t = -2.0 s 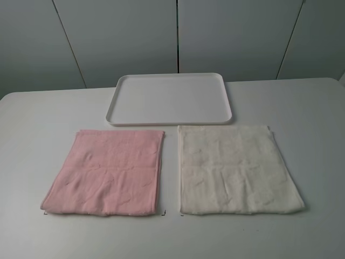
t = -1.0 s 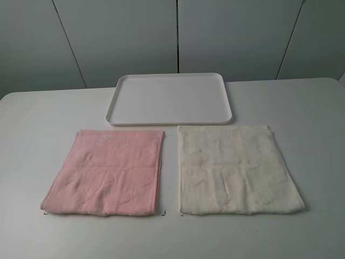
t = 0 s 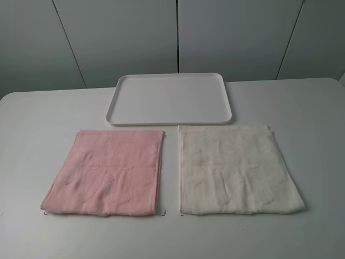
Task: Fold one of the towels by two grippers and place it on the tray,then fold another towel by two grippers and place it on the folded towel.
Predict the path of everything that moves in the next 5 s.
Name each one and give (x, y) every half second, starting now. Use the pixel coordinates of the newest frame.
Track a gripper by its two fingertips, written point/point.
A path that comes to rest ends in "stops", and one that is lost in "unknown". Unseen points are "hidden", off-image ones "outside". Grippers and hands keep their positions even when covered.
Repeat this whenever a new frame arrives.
left gripper: outside outside outside outside outside (155, 87)/(162, 127) (183, 154)/(183, 189) (186, 174)/(186, 208) (187, 181)/(188, 214) stops
right gripper: outside outside outside outside outside (344, 100)/(334, 135) (344, 101)/(337, 135) (343, 119)/(334, 160) (332, 140)/(327, 184) (311, 156)/(317, 202) (296, 174)/(314, 221)

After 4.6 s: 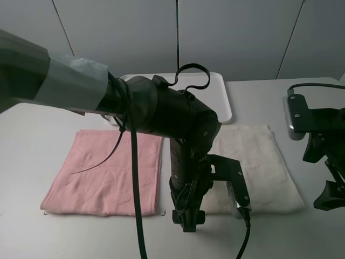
cream towel: (237, 170) (237, 170) (237, 170) (237, 170) (237, 170) (238, 171) (238, 171) (239, 171) (239, 159) (240, 149) (242, 143)
left gripper: (188, 181)/(188, 214) (188, 181)/(188, 214) (188, 181)/(188, 214) (187, 181)/(187, 213) (187, 186)/(187, 207) (187, 192)/(187, 202) (189, 189)/(189, 192) (191, 174)/(191, 177) (193, 151)/(193, 154) (196, 133)/(196, 136) (196, 122)/(196, 125)
right gripper: (303, 159)/(314, 206) (293, 179)/(314, 227) (287, 185)/(309, 231) (284, 190)/(295, 213) (286, 193)/(293, 208) (288, 196)/(292, 205) (290, 198)/(291, 202) (290, 197)/(290, 201) (285, 169)/(284, 173) (287, 138)/(286, 142) (293, 126)/(292, 129)

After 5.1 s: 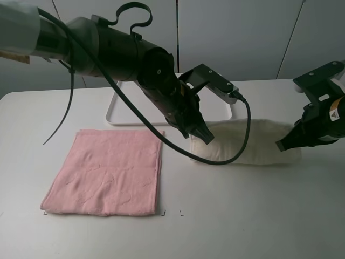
left gripper: (196, 120)/(196, 124) (191, 114)/(195, 119) (183, 112)/(200, 124) (170, 117)/(197, 129) (166, 129)/(194, 139) (165, 137)/(193, 147) (162, 141)/(190, 151) stops
right gripper: (294, 124)/(293, 127) (283, 117)/(284, 122) (273, 111)/(283, 127) (276, 120)/(311, 125) (277, 134)/(317, 135) (275, 142)/(314, 143) (275, 142)/(314, 143) (274, 142)/(313, 143) (272, 150)/(311, 151) (271, 156)/(307, 157) (275, 155)/(295, 153)

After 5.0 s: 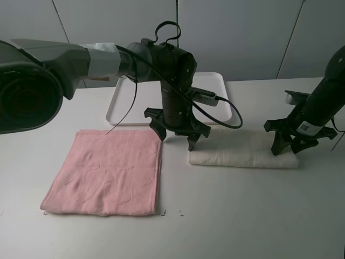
cream towel: (242, 148) (242, 149) (232, 147) (222, 145) (218, 144) (216, 144) (214, 143) (214, 141) (214, 141) (214, 141) (211, 142)
left gripper: (162, 141)/(190, 151) (162, 141)/(190, 151) (162, 141)/(190, 151) (162, 141)/(190, 151) (162, 132)/(191, 141) (163, 118)/(191, 126) (163, 104)/(192, 111) (158, 96)/(187, 103) stops
right gripper: (275, 155)/(295, 153) (278, 156)/(281, 154) (254, 145)/(257, 145) (231, 134)/(233, 137) (217, 130)/(222, 134) (209, 128)/(217, 135) (201, 127)/(212, 135) (200, 114)/(215, 129) (234, 116)/(250, 129) (229, 132)/(245, 145) (219, 139)/(231, 146)

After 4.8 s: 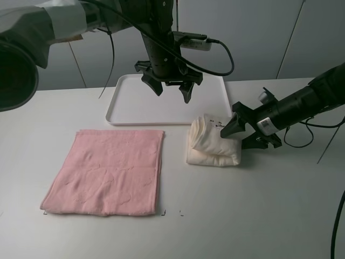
cream towel: (214, 141) (207, 143) (208, 146) (207, 140) (191, 95) (164, 51) (159, 67) (167, 92) (169, 94) stops
left gripper: (159, 96)/(187, 103) (160, 94)/(186, 105) (145, 104)/(173, 115) (121, 110)/(149, 121) (109, 113)/(138, 122) (110, 113)/(140, 122) (110, 114)/(139, 123) (109, 115)/(138, 124) (88, 103)/(112, 120) (51, 82)/(67, 110) (23, 103)/(34, 145)
right gripper: (220, 135)/(237, 146) (218, 143)/(224, 145) (218, 146)/(224, 147) (216, 137)/(222, 139) (199, 88)/(204, 89) (172, 44)/(177, 46) (167, 61)/(172, 63) (168, 82)/(181, 89) (171, 80)/(194, 88) (184, 79)/(212, 81) (176, 114)/(193, 100)

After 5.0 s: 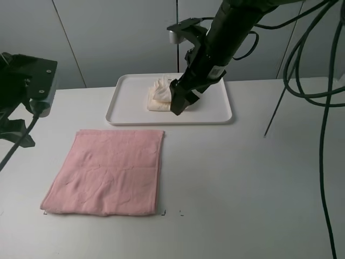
left gripper: (23, 103)/(34, 145) (16, 136)/(24, 178) (28, 163)/(29, 202) (41, 181)/(37, 216) (50, 186)/(44, 218) (48, 185)/(43, 217) (47, 185)/(42, 217) (49, 187)/(44, 218) stops
right gripper: (176, 114)/(193, 100) (164, 154)/(171, 133) (152, 182)/(157, 159) (146, 197)/(150, 174) (147, 198)/(150, 175) (148, 200)/(151, 177) (148, 201)/(151, 178) (144, 203)/(148, 180) (132, 210)/(136, 183) (142, 217)/(143, 188) (150, 222)/(149, 192)

